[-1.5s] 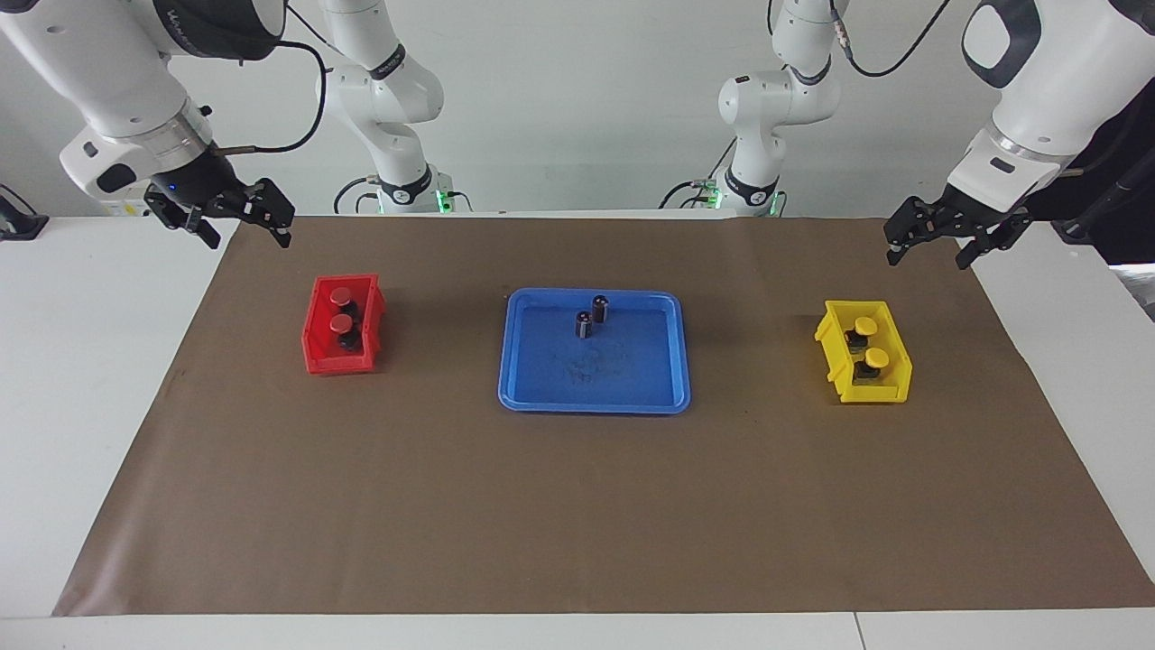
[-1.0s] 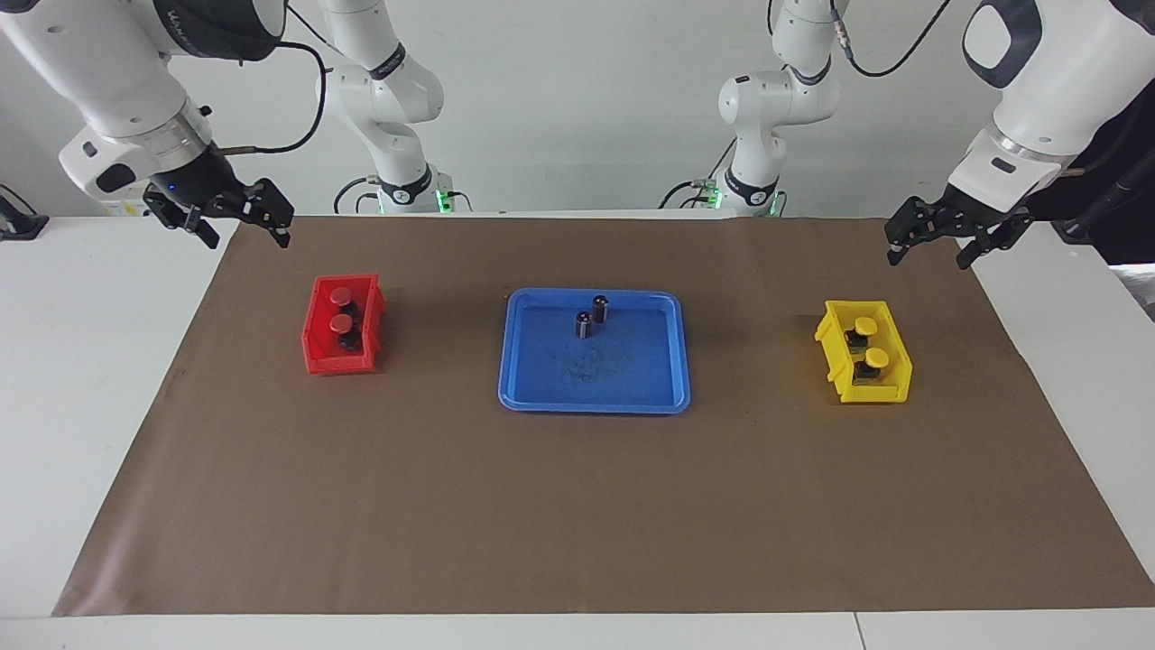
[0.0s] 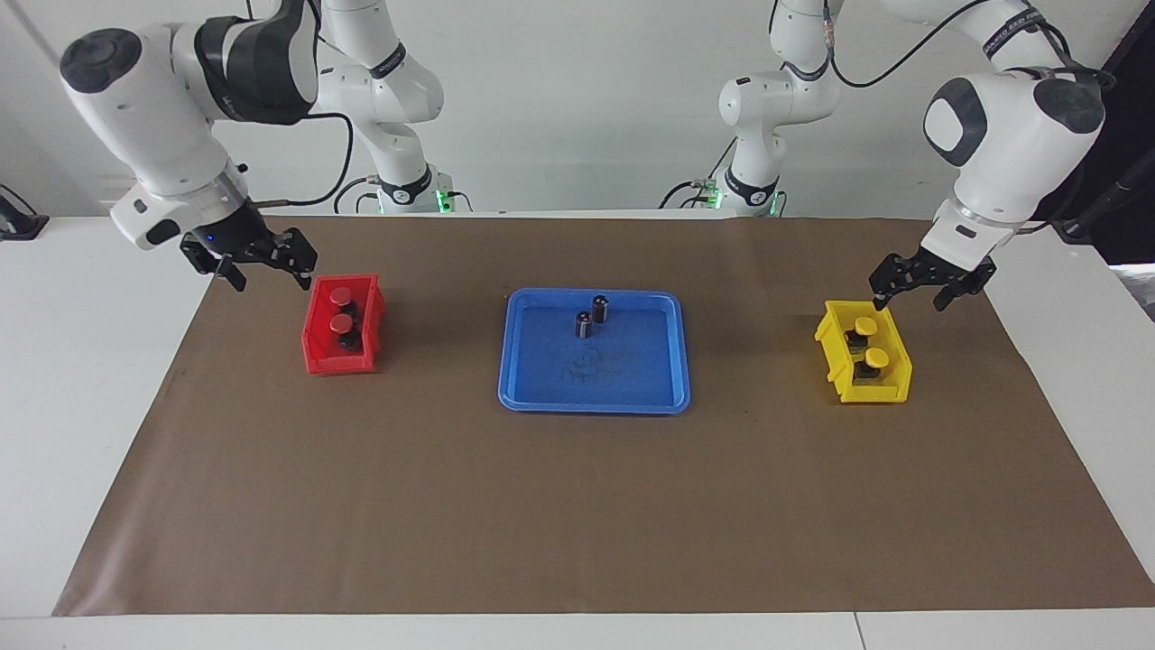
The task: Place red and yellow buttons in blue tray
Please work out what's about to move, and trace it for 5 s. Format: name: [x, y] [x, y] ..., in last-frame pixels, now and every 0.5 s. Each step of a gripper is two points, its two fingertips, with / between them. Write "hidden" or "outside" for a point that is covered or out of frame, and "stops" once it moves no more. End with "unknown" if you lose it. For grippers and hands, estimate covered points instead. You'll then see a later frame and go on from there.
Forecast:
red push button: [345, 330] [345, 330] [345, 330] [345, 330] [345, 330] [340, 326] [329, 314] [380, 317] [488, 328] [567, 346] [582, 357]
yellow push button: [872, 365] [872, 365] [872, 365] [872, 365] [878, 365] [845, 361] [737, 347] [705, 350] [766, 370] stops
robot's left gripper: [883, 307]/[939, 306] [872, 339]/[915, 338] [869, 360]/[906, 358] [862, 365]/[898, 363] [868, 366]/[889, 365] [882, 351]/[905, 349] [730, 343]/[753, 340] [680, 348]/[702, 344] [764, 367]/[786, 363] stops
robot's right gripper: [242, 284]/[303, 283] [311, 333]/[354, 331] [320, 336]/[356, 332] [325, 331]/[359, 327] [321, 332]/[353, 328] [329, 332]/[351, 330] [313, 317]/[336, 313] [339, 312]/[365, 309] [476, 327]/[501, 327] [555, 345]/[577, 346] [566, 356]/[592, 357]

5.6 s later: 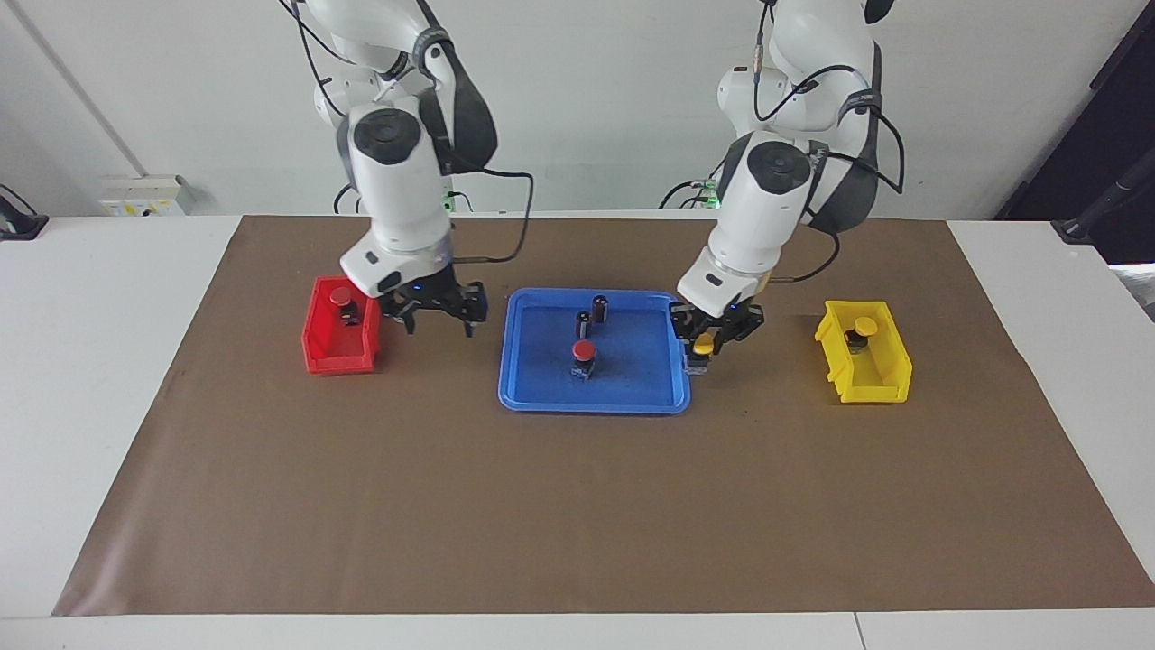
red push button: [345, 305] [345, 305] [345, 305] [345, 305] [345, 305] [345, 305] [377, 310] [454, 322] [531, 334] [535, 350] [534, 355]
yellow push button: [700, 356] [631, 349] [624, 355] stops
robot's left gripper: [687, 351]/[710, 352] [621, 348]/[643, 348] [613, 357]/[634, 357] [620, 345]/[667, 342] [751, 309]/[808, 309] [854, 264]/[916, 267] [868, 262]/[930, 266] [867, 262]/[929, 265] [869, 262]/[932, 265] [868, 266]/[929, 269] [874, 299]/[925, 298]
robot's right gripper: [412, 329]/[466, 332] [311, 289]/[354, 289] [320, 299]/[355, 297] [315, 298]/[349, 296] [323, 298]/[355, 296] [329, 299]/[353, 297] [332, 299]/[354, 296] [399, 297]/[424, 296] [523, 326]/[546, 326] [523, 345]/[545, 345] [520, 349]/[544, 349]

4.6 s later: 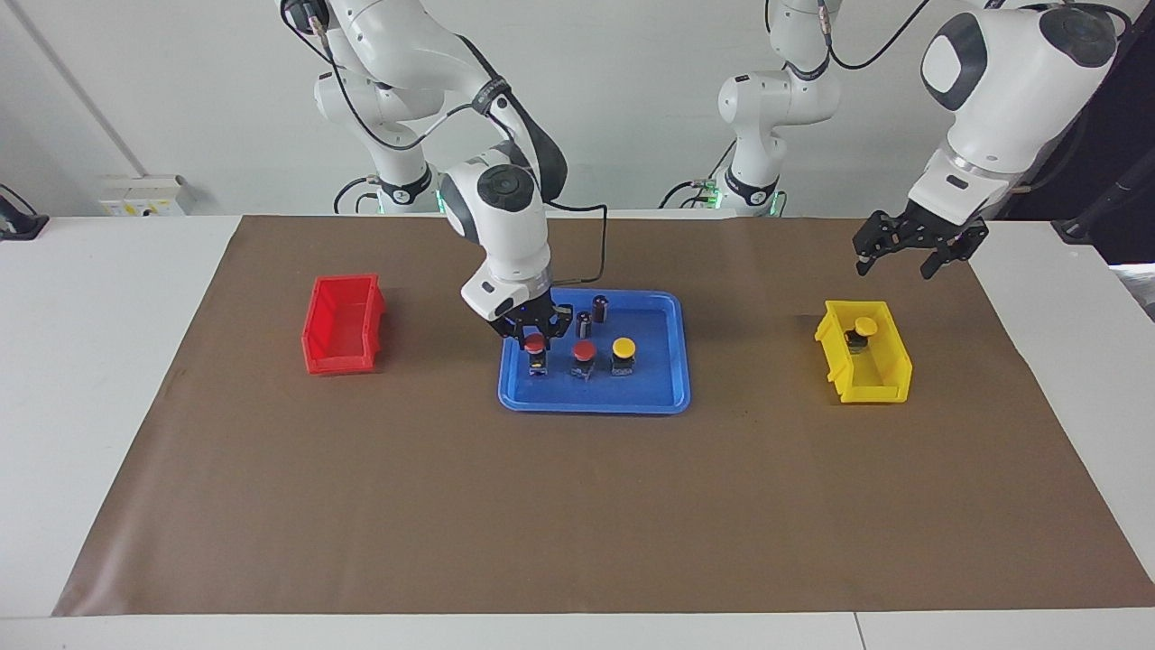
yellow push button: [861, 334] [861, 334] [861, 334] [861, 334] [861, 334] [865, 337] [867, 331] [793, 324] [676, 345] [663, 362] [662, 365]
robot's left gripper: [866, 271]/[926, 274] [871, 308]/[915, 306] [854, 336]/[886, 334] [858, 337]/[888, 334] [855, 334]/[884, 332] [858, 333]/[877, 331] [891, 327]/[913, 326] [762, 310]/[787, 310] [663, 341]/[686, 341] [653, 361]/[675, 361] [653, 362]/[674, 362]
robot's right gripper: [523, 347]/[545, 347] [516, 349]/[547, 350] [459, 341]/[514, 347] [374, 296]/[436, 307] [241, 230]/[305, 238] [181, 207]/[242, 216] [192, 210]/[252, 219] stops

